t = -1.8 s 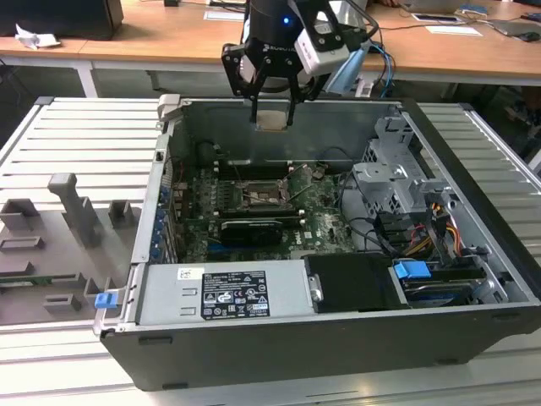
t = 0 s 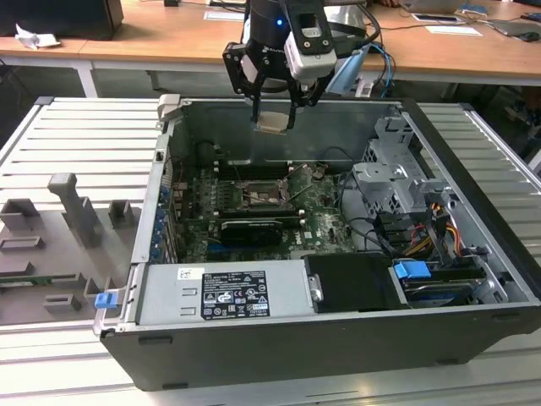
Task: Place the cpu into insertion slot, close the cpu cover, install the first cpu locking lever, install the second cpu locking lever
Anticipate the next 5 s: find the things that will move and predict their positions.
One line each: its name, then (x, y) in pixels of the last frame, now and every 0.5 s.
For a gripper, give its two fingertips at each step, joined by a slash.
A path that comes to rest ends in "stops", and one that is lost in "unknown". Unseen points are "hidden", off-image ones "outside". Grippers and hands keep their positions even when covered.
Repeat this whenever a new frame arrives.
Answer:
silver CPU chip: (272, 123) (272, 124) (273, 125) (273, 126) (273, 127) (273, 128) (273, 130) (272, 131) stops
gripper: (289, 128)/(259, 123) (289, 129)/(259, 124) (289, 130)/(259, 125) (289, 133)/(259, 126) (290, 135)/(261, 128) (290, 137)/(261, 128) (289, 138)/(261, 129) (289, 139)/(262, 130) stops

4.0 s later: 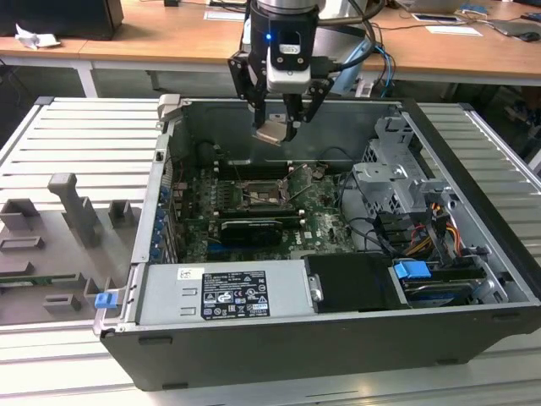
silver CPU chip: (272, 132) (272, 133) (272, 134) (272, 135) (272, 136) (272, 137) (272, 138) (272, 139) (272, 140) stops
gripper: (289, 141)/(262, 131) (289, 142)/(263, 131) (289, 143)/(263, 132) (289, 145)/(263, 133) (288, 146)/(263, 134) (288, 147)/(264, 135) (288, 148)/(264, 135) (288, 149)/(265, 136) (288, 151)/(265, 137) (287, 153)/(266, 139) (286, 156)/(266, 141)

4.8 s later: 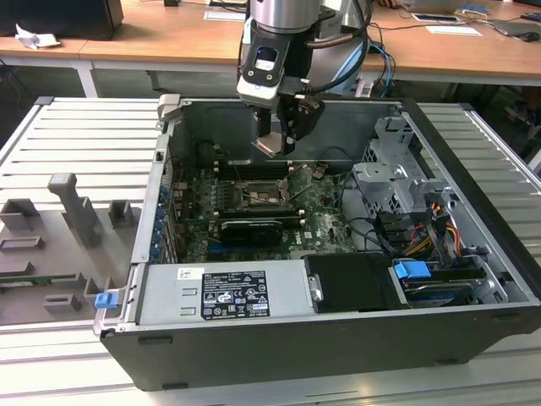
silver CPU chip: (270, 144) (270, 145) (270, 146) (269, 147) (269, 148) (269, 149) (268, 150) (268, 151) (268, 152) stops
gripper: (287, 155)/(266, 140) (286, 157)/(266, 141) (285, 158)/(266, 142) (285, 159)/(266, 143) (284, 160)/(266, 144) (284, 161)/(267, 145) (283, 162)/(267, 145) (282, 163)/(267, 146) (282, 164)/(266, 147) (281, 165)/(267, 148) (280, 169)/(267, 151)

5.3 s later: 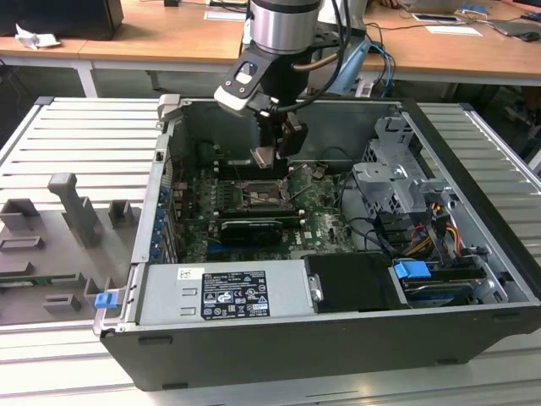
silver CPU chip: (266, 156) (266, 158) (266, 159) (266, 161) (265, 162) (265, 163) (265, 165) stops
gripper: (279, 170)/(268, 152) (278, 172)/(268, 153) (277, 173)/(268, 155) (276, 175)/(268, 156) (275, 177)/(268, 157) (274, 178)/(268, 159) (273, 179)/(268, 160) (273, 180)/(268, 161) stops

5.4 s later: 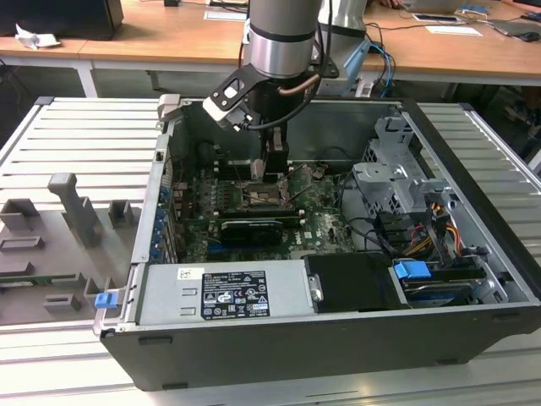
silver CPU chip: (264, 170) (263, 172) (263, 173) (263, 175) (263, 176) (263, 178) (263, 181) (263, 184) (263, 187) stops
gripper: (271, 185)/(268, 165) (271, 187)/(266, 168) (271, 188)/(266, 169) (271, 190)/(266, 170) (270, 191)/(266, 172) (270, 192)/(265, 173) (269, 194)/(265, 175) (268, 197)/(264, 178) (268, 200)/(264, 182) stops

